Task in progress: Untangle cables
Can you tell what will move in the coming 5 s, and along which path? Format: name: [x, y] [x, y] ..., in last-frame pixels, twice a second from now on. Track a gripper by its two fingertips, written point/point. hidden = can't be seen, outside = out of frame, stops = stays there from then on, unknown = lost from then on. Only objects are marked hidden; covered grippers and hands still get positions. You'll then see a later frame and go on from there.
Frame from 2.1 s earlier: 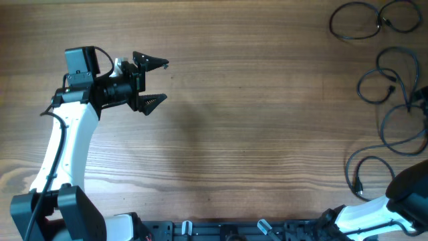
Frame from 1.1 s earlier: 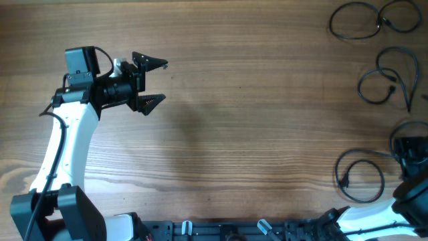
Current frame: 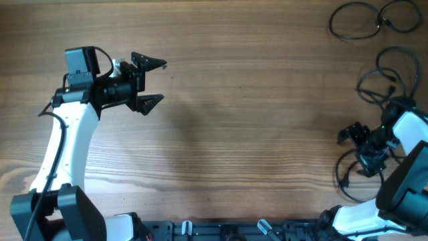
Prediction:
black cable with looped ends: [380, 163] [379, 154] [377, 151] stops
robot's right gripper: [339, 144]/[357, 171] [348, 134]/[354, 150] [356, 100]/[363, 123] [424, 141]/[424, 141] [426, 154]/[427, 154] outside [422, 153]/[422, 153] [398, 173]/[398, 173] outside [402, 168]/[402, 169] [403, 169]/[403, 169]

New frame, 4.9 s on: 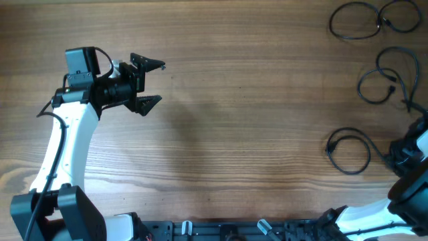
robot's left gripper: [161, 96]/[164, 64] [160, 96]/[163, 64] [159, 96]/[163, 64] [159, 96]/[162, 65] [148, 97]/[154, 66] stops
robot's right gripper: [402, 170]/[402, 171] [403, 152]/[403, 152] [405, 135]/[405, 137] [427, 114]/[427, 115] [367, 97]/[391, 127] [333, 137]/[357, 168] [335, 139]/[362, 168] [340, 142]/[370, 168] [312, 123]/[348, 125] [309, 124]/[346, 120] [305, 122]/[341, 117]

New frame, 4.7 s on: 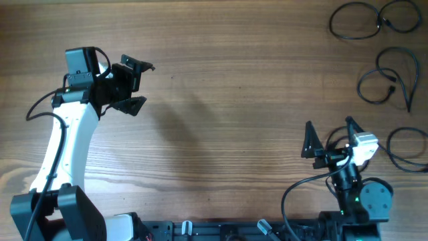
robot's left gripper: [145, 97]/[151, 66] [145, 97]/[151, 66] [145, 97]/[151, 66] [145, 97]/[151, 66] [145, 97]/[151, 66] [145, 97]/[151, 66] [138, 97]/[145, 66] [96, 107]/[109, 74] [80, 131]/[122, 120] [108, 144]/[144, 139] [116, 142]/[150, 140]

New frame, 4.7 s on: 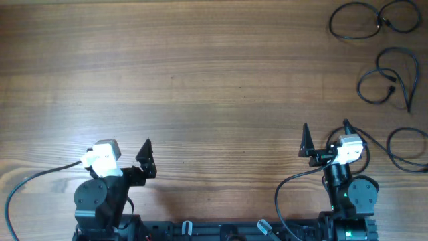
robot's left gripper: [112, 143]/[147, 140] [118, 135]/[151, 133] [116, 128]/[149, 127] [114, 127]/[150, 128] stops

